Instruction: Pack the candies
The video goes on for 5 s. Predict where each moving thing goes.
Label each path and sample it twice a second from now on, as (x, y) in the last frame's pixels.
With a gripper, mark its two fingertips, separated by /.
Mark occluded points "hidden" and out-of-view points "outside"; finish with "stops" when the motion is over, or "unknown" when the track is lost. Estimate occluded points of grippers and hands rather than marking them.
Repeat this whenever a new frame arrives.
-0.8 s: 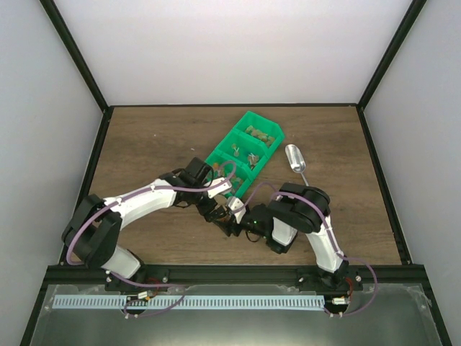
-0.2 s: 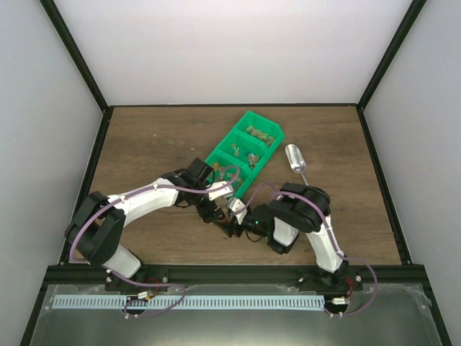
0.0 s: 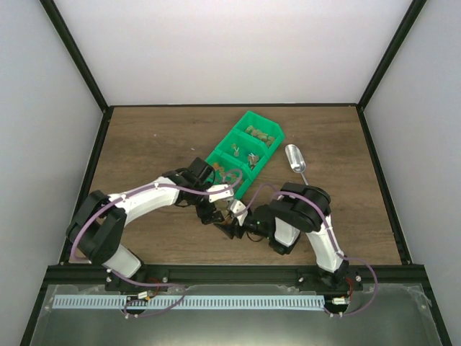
gold jar lid: (223, 211) (220, 215) (219, 218) (225, 214) (225, 214) (225, 216) (223, 218) (223, 220) (222, 221) (220, 216) (220, 214)
glass candy jar: (223, 215) (220, 218) (219, 220) (225, 217) (225, 217) (225, 219) (224, 221) (223, 223) (223, 224) (220, 219) (221, 218)
robot's left gripper: (216, 199)/(222, 220) (218, 209)/(210, 231) (222, 209)/(212, 230) (222, 202)/(223, 224) (222, 202)/(221, 224) (230, 208)/(219, 229) (217, 188)/(214, 214) (207, 173)/(211, 199) (205, 169)/(210, 195) (205, 165)/(210, 191) (200, 158)/(207, 183)
robot's right gripper: (215, 224)/(224, 207) (219, 233)/(223, 219) (218, 239)/(225, 215) (214, 228)/(223, 207) (215, 227)/(223, 208) (215, 231)/(221, 212) (217, 233)/(223, 214) (220, 238)/(228, 214) (223, 240)/(229, 216) (219, 232)/(224, 208) (223, 230)/(227, 207)

